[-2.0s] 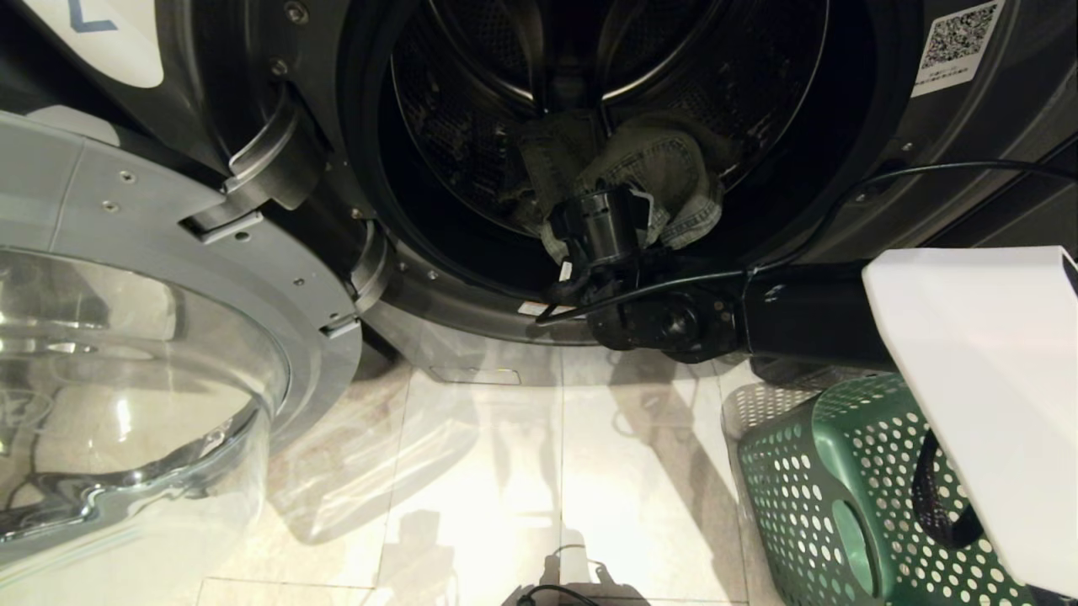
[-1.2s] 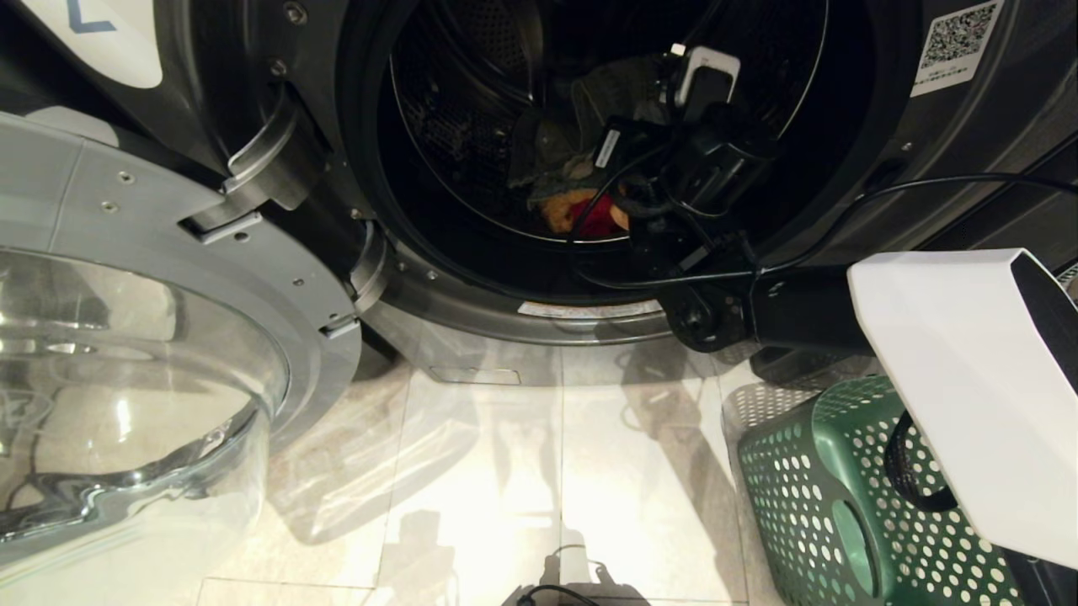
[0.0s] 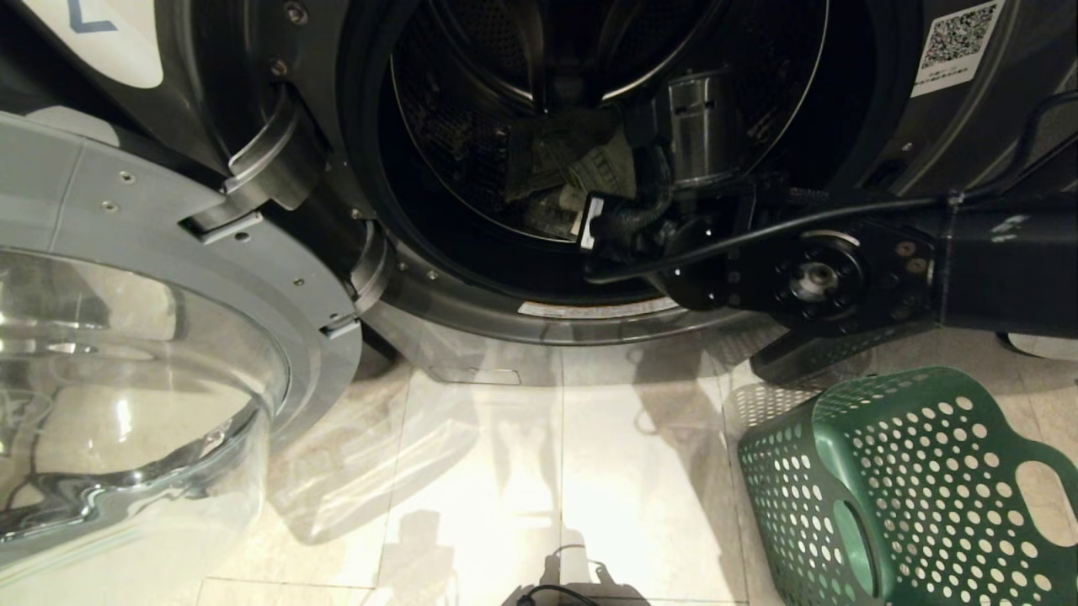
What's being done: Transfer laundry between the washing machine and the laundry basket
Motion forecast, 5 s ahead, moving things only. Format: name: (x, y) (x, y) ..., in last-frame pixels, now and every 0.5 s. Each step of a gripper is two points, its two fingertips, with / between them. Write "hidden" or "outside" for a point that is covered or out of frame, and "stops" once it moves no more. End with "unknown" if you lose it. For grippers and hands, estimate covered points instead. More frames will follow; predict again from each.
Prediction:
gray-green jeans: (627, 170) (627, 170) (627, 170) (627, 170) (627, 170) (627, 170) (627, 170) (627, 170) (624, 178) (619, 198) (613, 225)
robot's right gripper: (617, 220)/(621, 221) (732, 359)/(736, 359) outside outside outside outside outside outside stops

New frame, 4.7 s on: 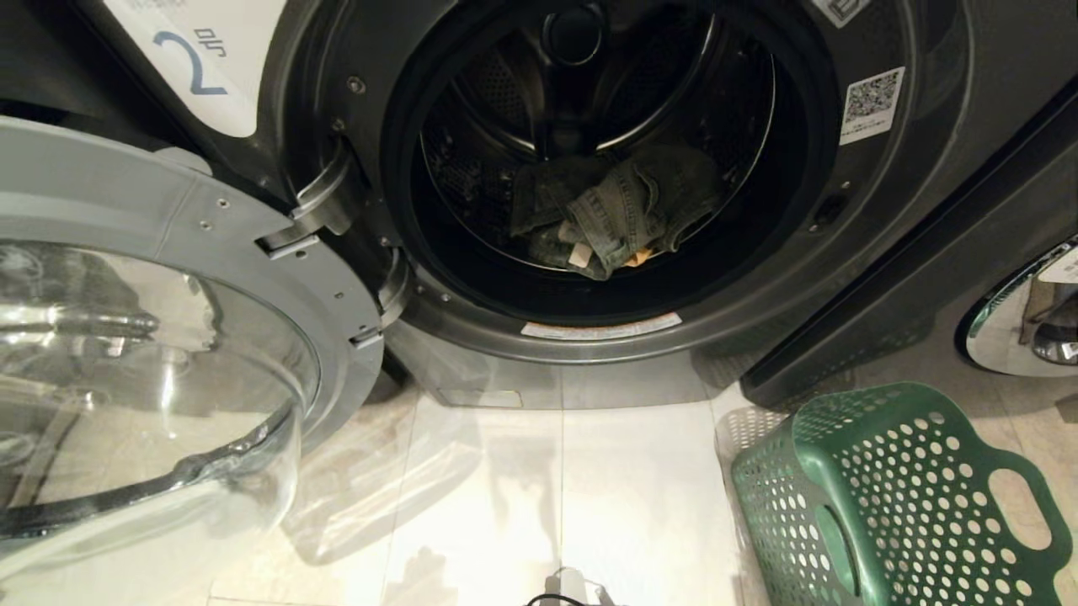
gray-green jeans: (617, 207) (610, 241) (603, 274) (598, 302) (596, 330) (596, 334) (594, 319) (593, 306) stops
round glass washing machine door: (162, 359) (174, 370) (185, 382) (196, 401) (207, 412) (213, 408) (227, 375) (244, 343) stops
robot's left gripper: outside outside outside outside outside outside outside outside outside outside (4, 143)/(8, 143)

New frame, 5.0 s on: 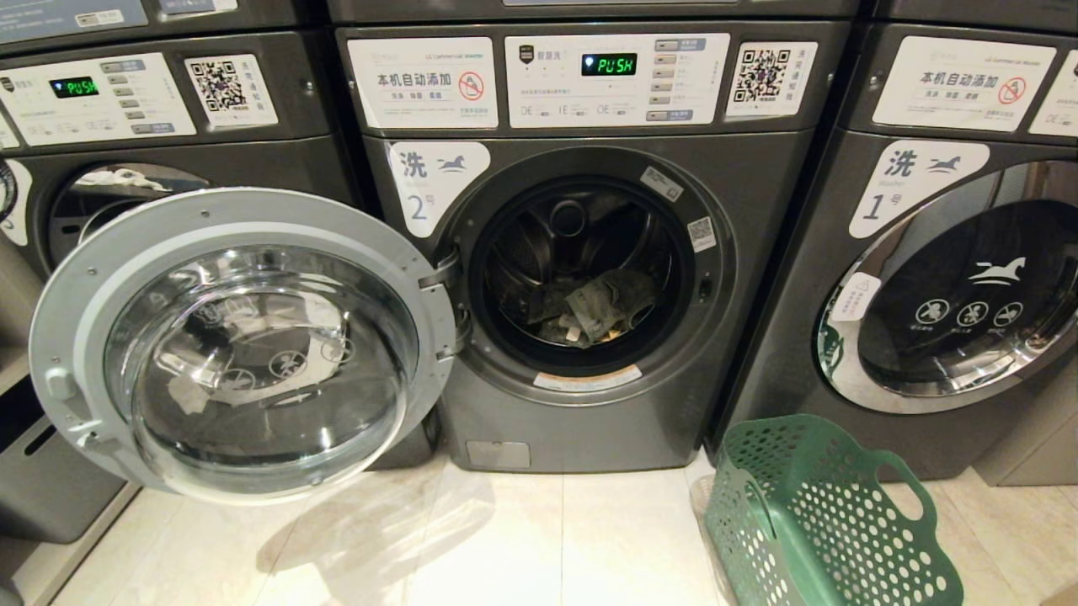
round glass washing machine door: (243, 343) (243, 343) (241, 343) (258, 368) (278, 397) (350, 386) (482, 331) (587, 282) stops
robot's left gripper: (4, 143)/(8, 143) (43, 180)/(46, 180) (94, 197)/(96, 196) (129, 247)/(131, 246) (155, 268)/(156, 267) (280, 333)/(282, 331) (224, 334)/(226, 333) outside outside outside outside
robot's right gripper: outside outside outside outside outside outside outside (965, 385)/(968, 385) (714, 311)/(716, 311) (699, 316)/(701, 316) (711, 279)/(713, 279)

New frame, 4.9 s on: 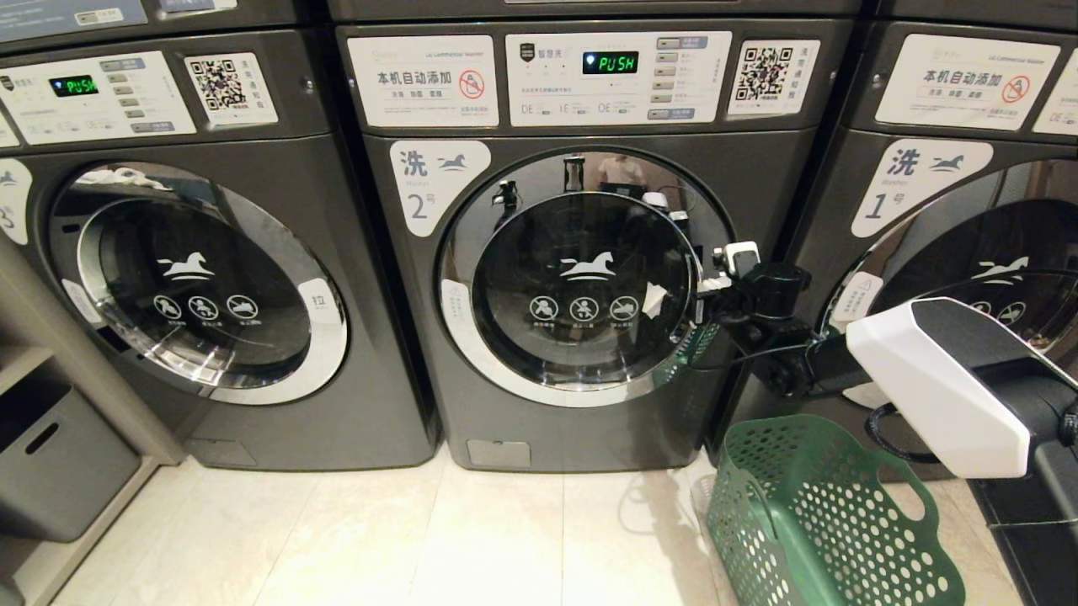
round glass washing machine door: (586, 278) (586, 278) (586, 277) (586, 275) (585, 276) (584, 276) (584, 275) (584, 274) (584, 274) (586, 265) (588, 255)
robot's right gripper: (710, 282)/(712, 282) (716, 277)/(718, 277) (727, 293)/(729, 293) (729, 284)/(731, 284) (713, 286)/(715, 286) (710, 287)/(712, 287) (711, 283)/(713, 283) (712, 284)/(714, 284) (713, 283)/(714, 283) (718, 295)/(720, 295) (721, 312)/(723, 311)

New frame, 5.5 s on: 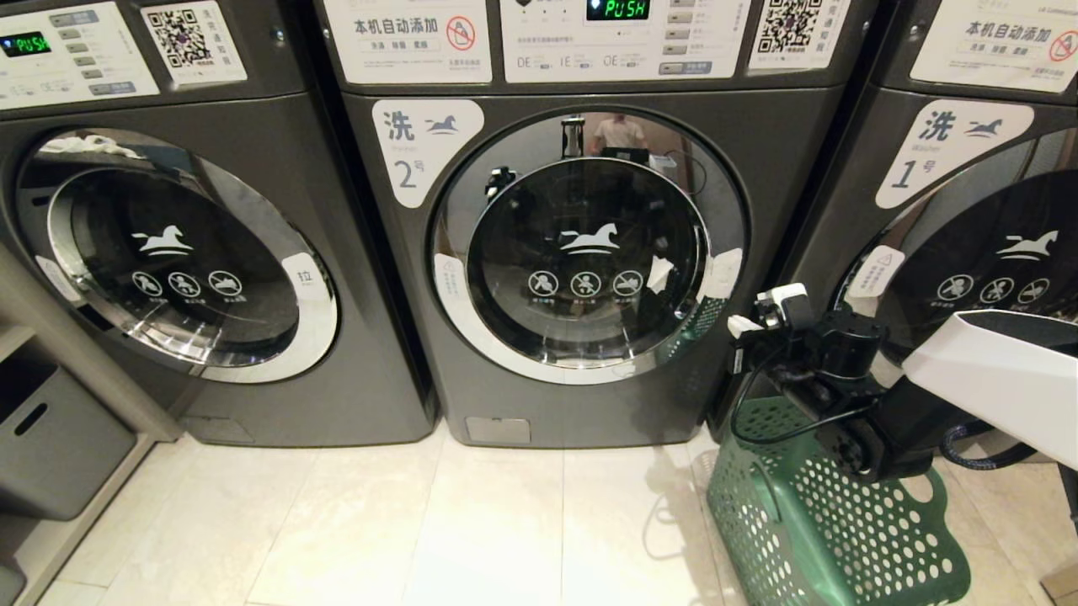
round glass washing machine door: (590, 246) (593, 221) (597, 197) (599, 180) stops
robot's right gripper: (735, 319)/(737, 318) (736, 301)/(738, 300) (740, 259)/(742, 258) (746, 235)/(749, 234) (742, 217)/(745, 217) (739, 233)/(741, 232) (732, 296)/(735, 295) (778, 142)/(781, 142) outside outside outside

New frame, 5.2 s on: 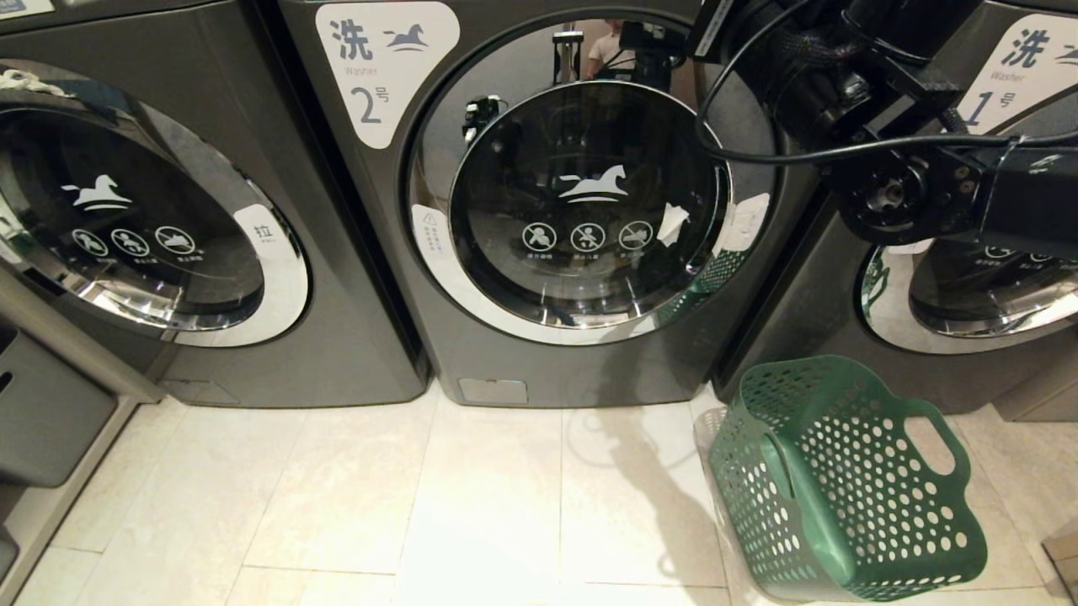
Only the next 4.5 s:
round glass washing machine door: (593, 177) (593, 177) (593, 177) (593, 177) (593, 177) (593, 177) (592, 187) (588, 223) (585, 259) (584, 264)
robot's right gripper: outside (756, 44)/(760, 44) (897, 244)/(901, 244) (933, 248)/(937, 247) (933, 249)/(937, 248) (923, 287)/(927, 285) (921, 286)/(925, 284) (921, 286)/(925, 284) (918, 288)/(921, 286) (837, 241)/(841, 240)

